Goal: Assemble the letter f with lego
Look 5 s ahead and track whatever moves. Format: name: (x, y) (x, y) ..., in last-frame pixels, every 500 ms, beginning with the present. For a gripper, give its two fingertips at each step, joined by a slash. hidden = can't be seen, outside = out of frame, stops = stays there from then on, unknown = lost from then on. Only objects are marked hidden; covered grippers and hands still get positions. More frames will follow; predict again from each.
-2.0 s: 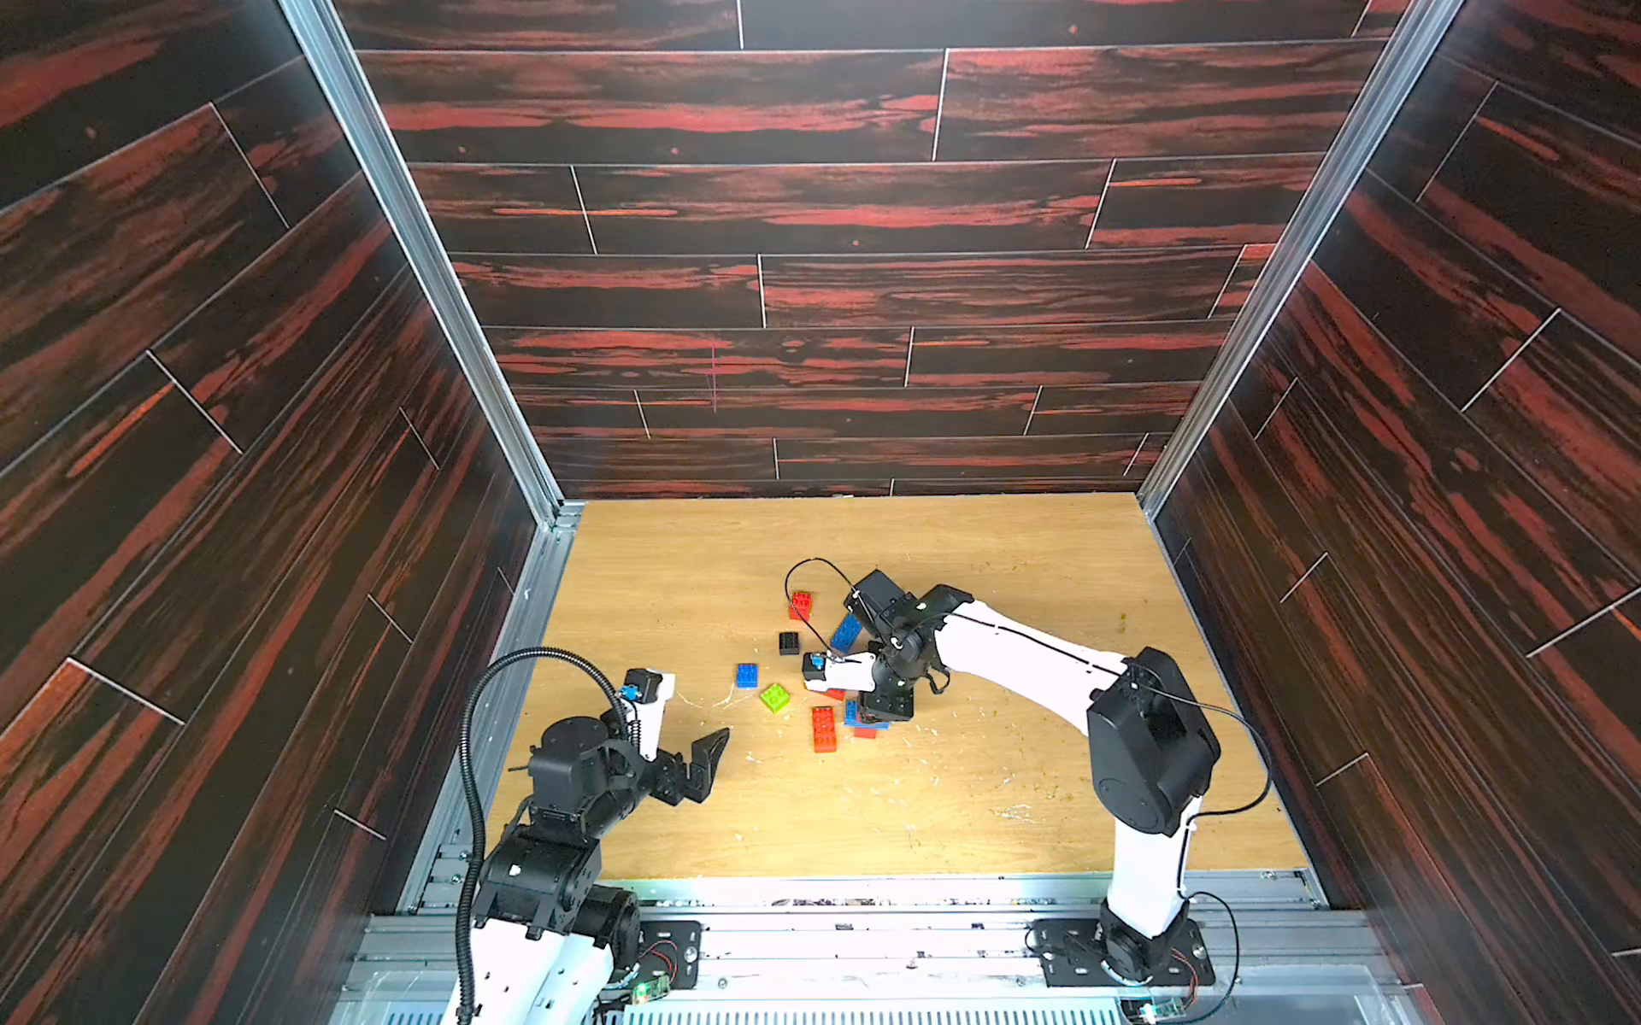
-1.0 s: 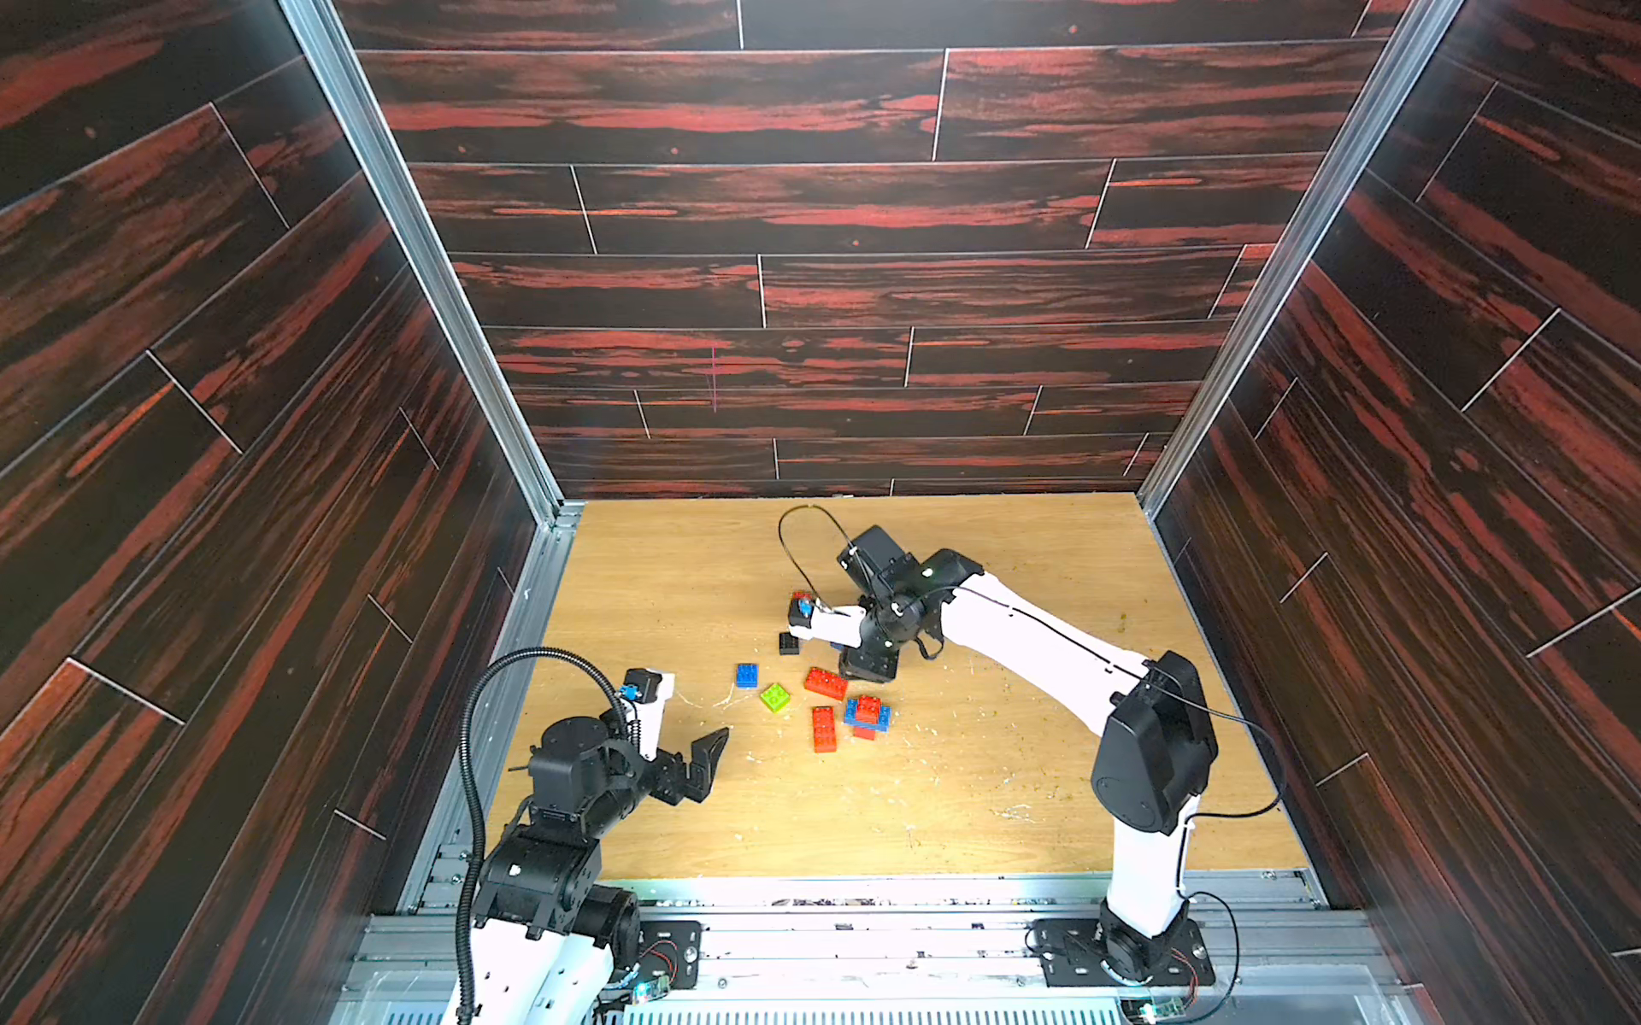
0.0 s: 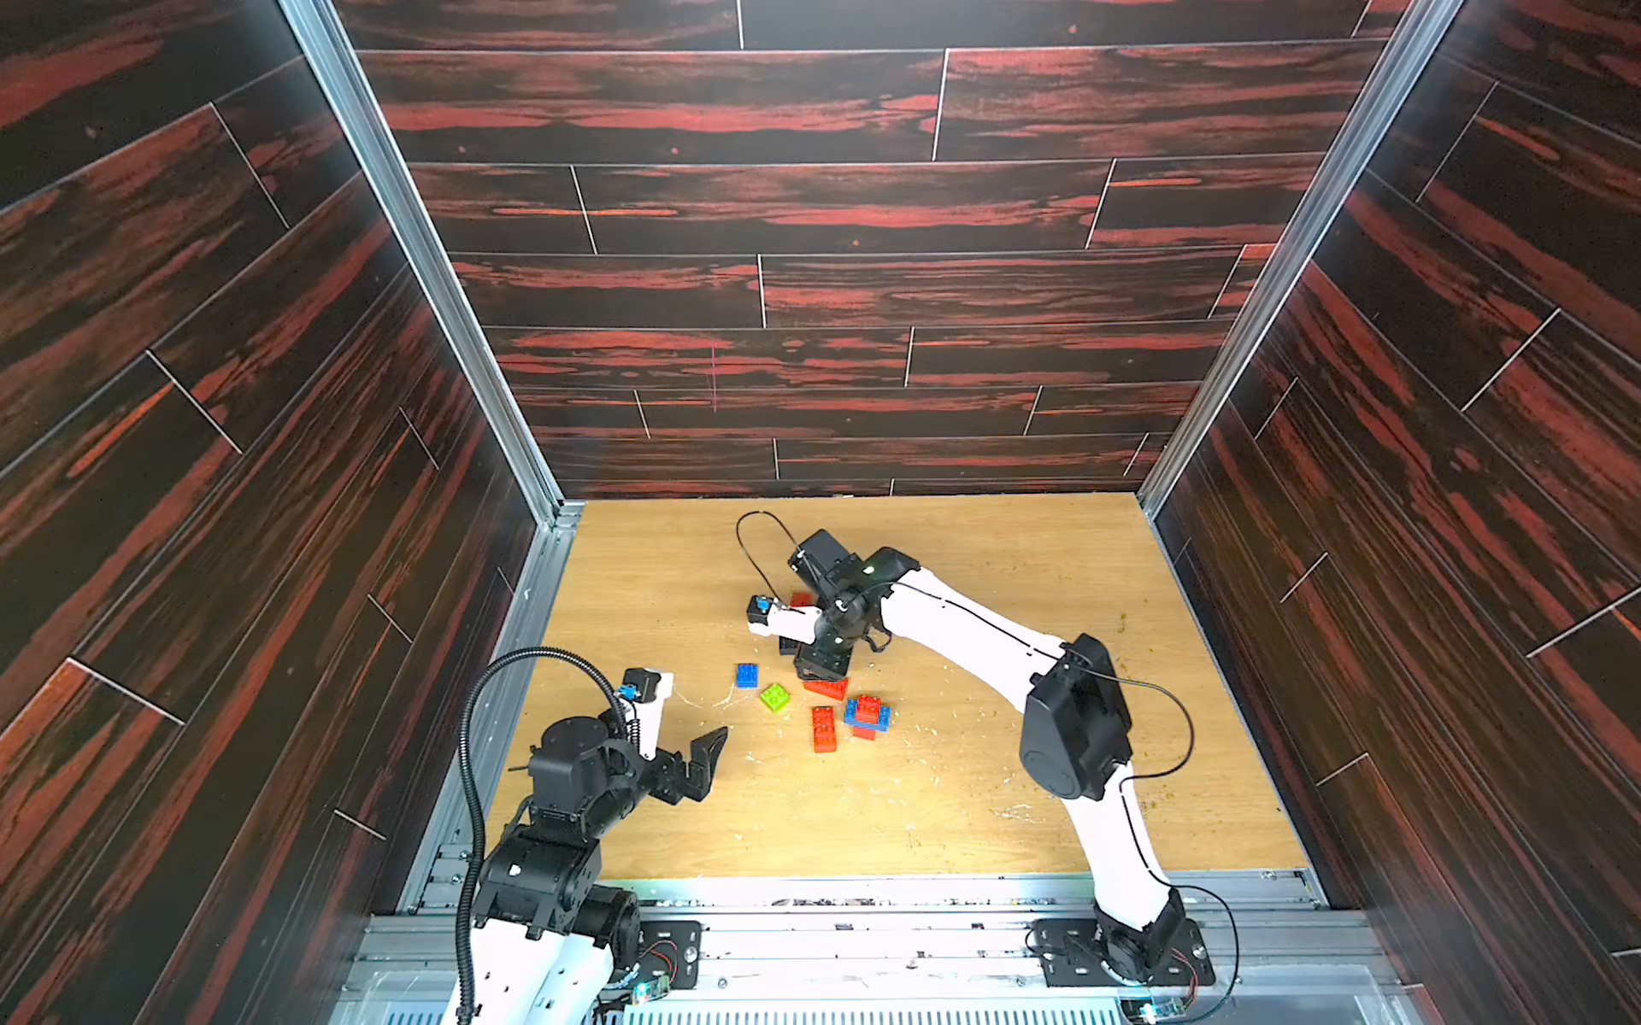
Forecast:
lime green square lego brick: (774, 697) (774, 697) (774, 697) (774, 697) (774, 697) (774, 697) (795, 699) (831, 702) (853, 699) (864, 701) (868, 702)
robot's right gripper: (802, 677)/(811, 650) (767, 687)/(779, 662) (766, 697)/(779, 674) (765, 698)/(781, 676) (769, 708)/(785, 687) (771, 704)/(781, 690) (791, 712)/(798, 696) (833, 711)/(837, 693) (853, 703)/(857, 684) (866, 713)/(869, 695) (871, 713)/(874, 695)

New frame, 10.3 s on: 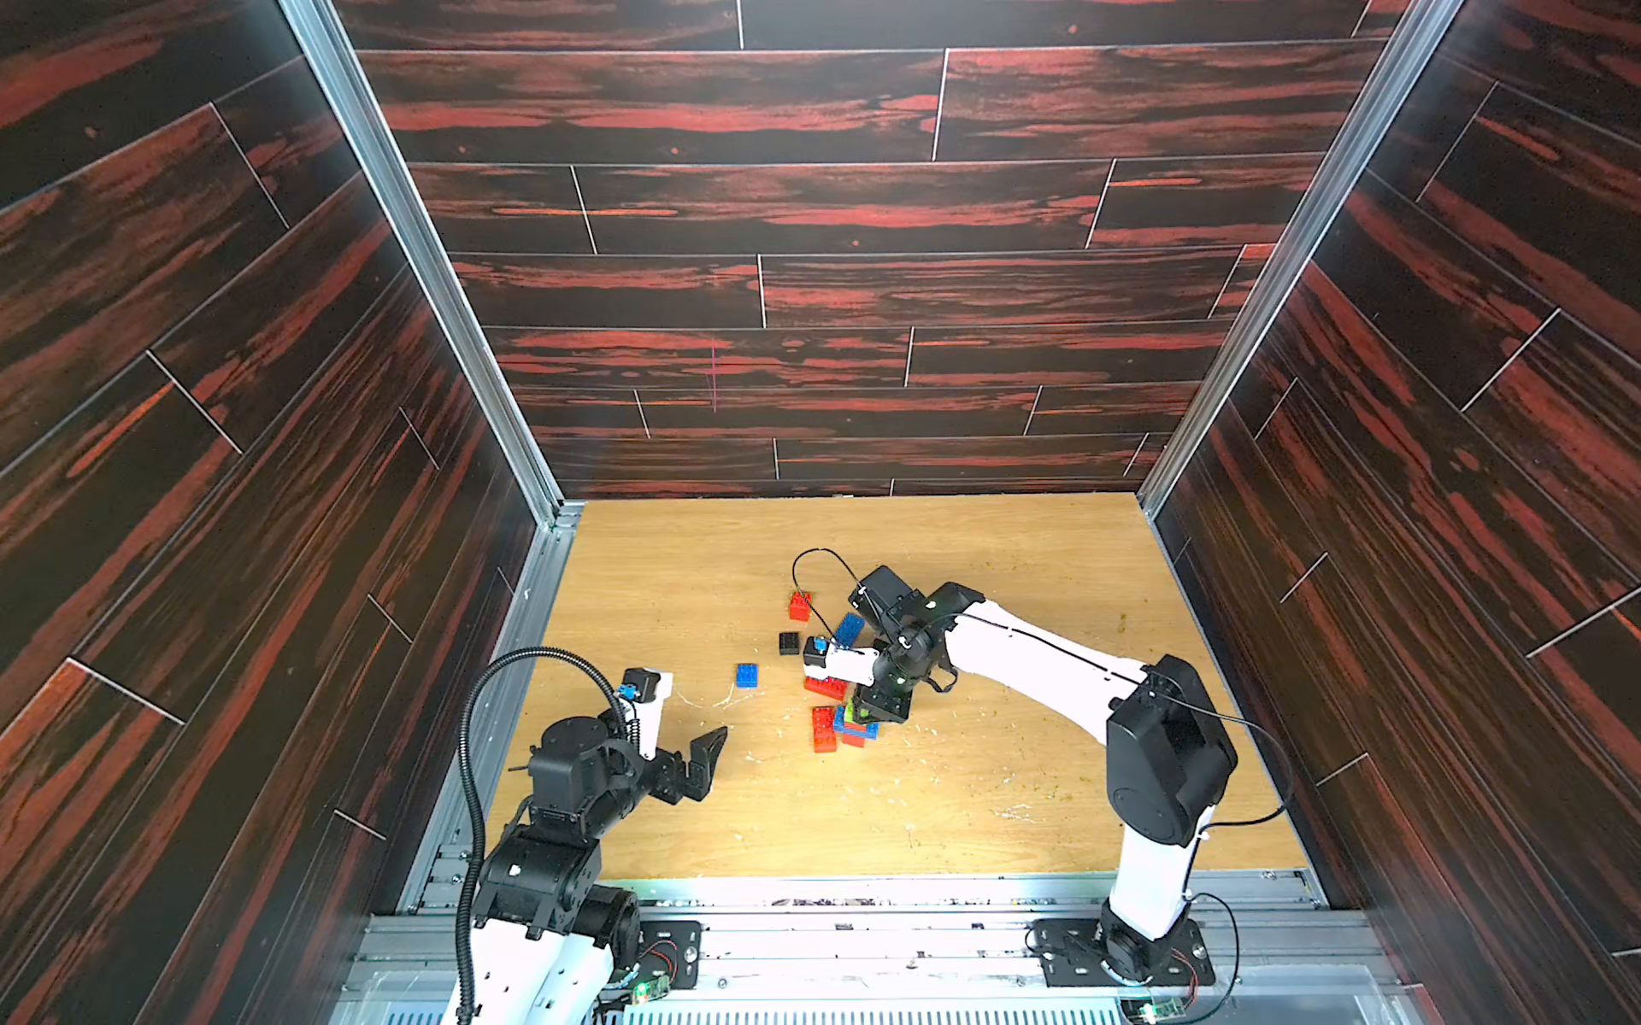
robot's right gripper: (859, 723)/(863, 705) (860, 723)/(863, 705) (862, 724)/(864, 705) (867, 727)/(869, 708) (876, 731)/(878, 712) (876, 731)/(879, 710) (878, 737)/(882, 712) (871, 726)/(876, 699) (828, 693)/(841, 667) (797, 682)/(820, 666) (794, 699)/(820, 689)

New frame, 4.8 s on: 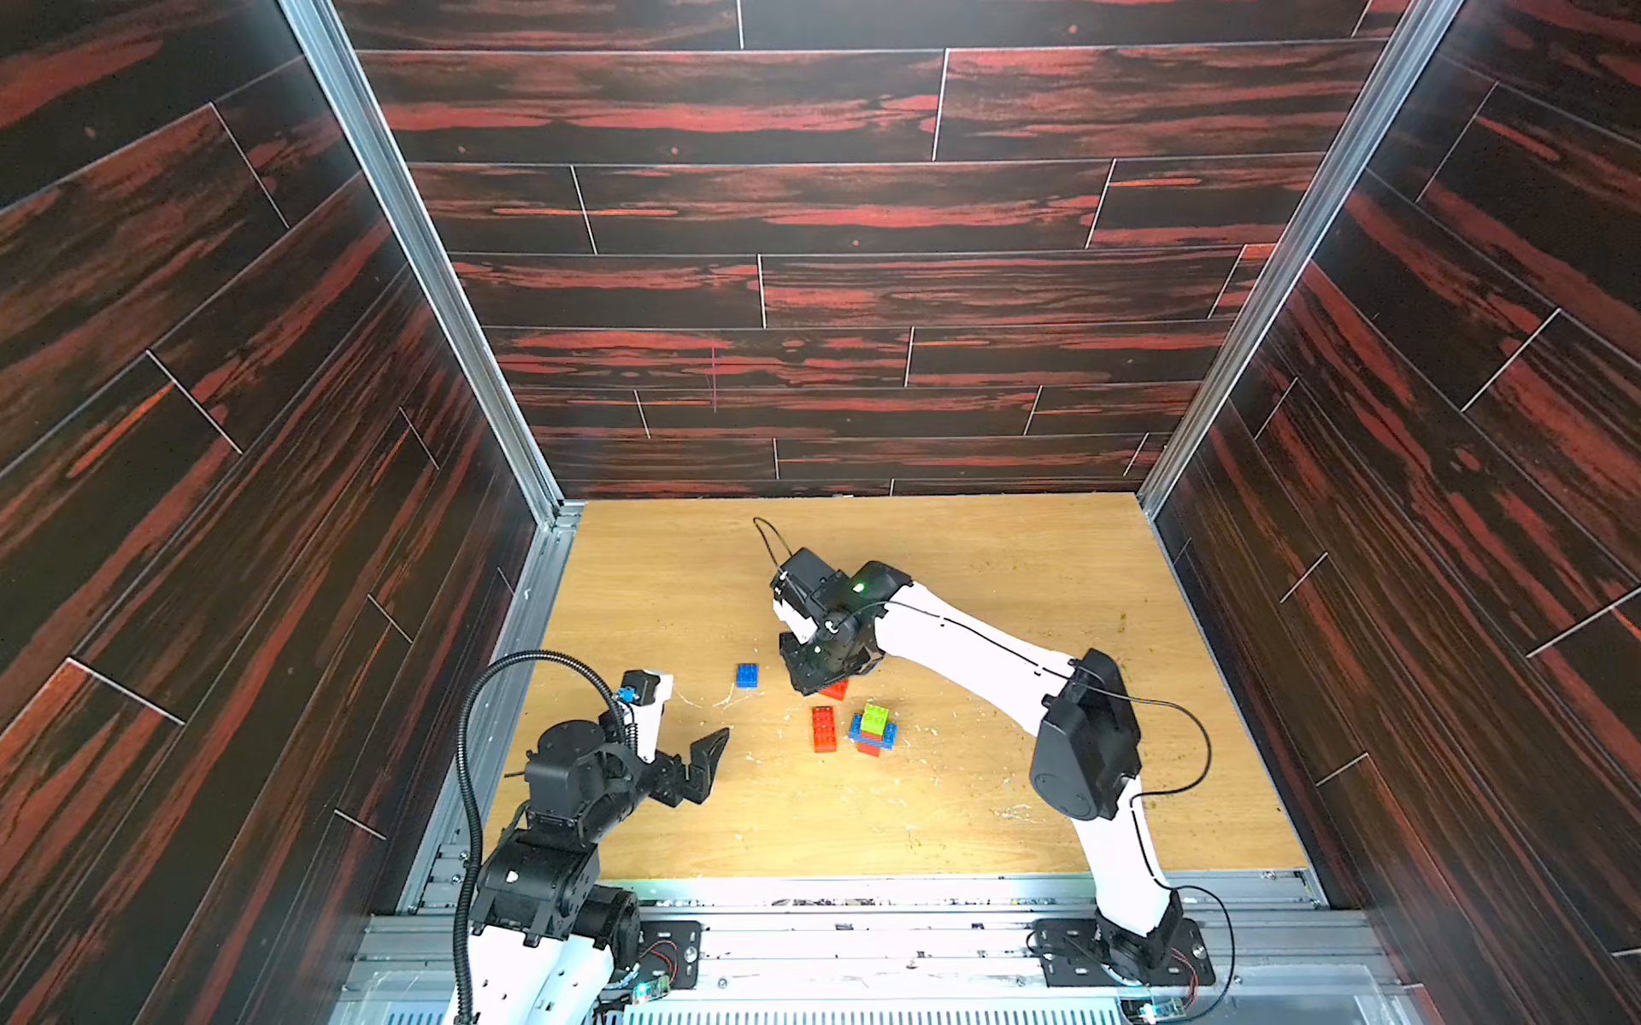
robot's right gripper: (795, 685)/(820, 674) (798, 708)/(825, 700) (805, 714)/(833, 707) (812, 724)/(840, 718) (809, 724)/(837, 718) stops

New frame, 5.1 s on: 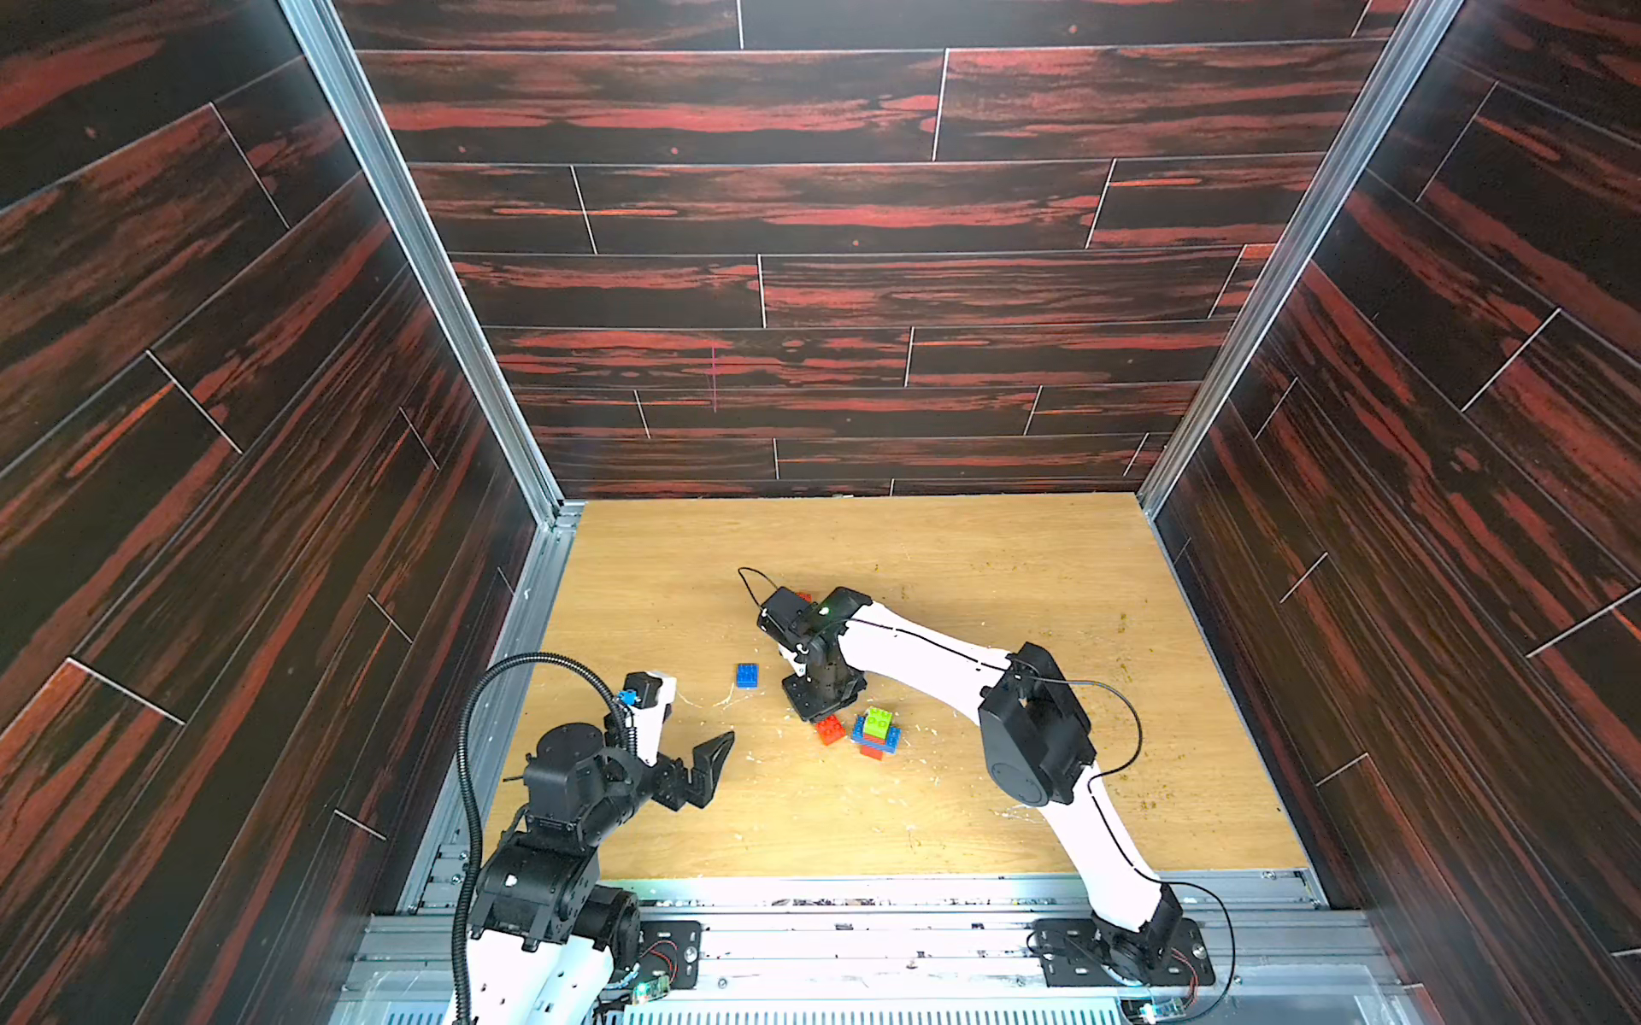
long red lego brick: (826, 723) (846, 694) (867, 666) (880, 685) (894, 704) (894, 715) stops
robot's right gripper: (812, 716)/(829, 707) (801, 688)/(816, 675) (854, 664)/(866, 647) (898, 690)/(907, 671) (893, 695)/(900, 676) (883, 713)/(890, 694) stops

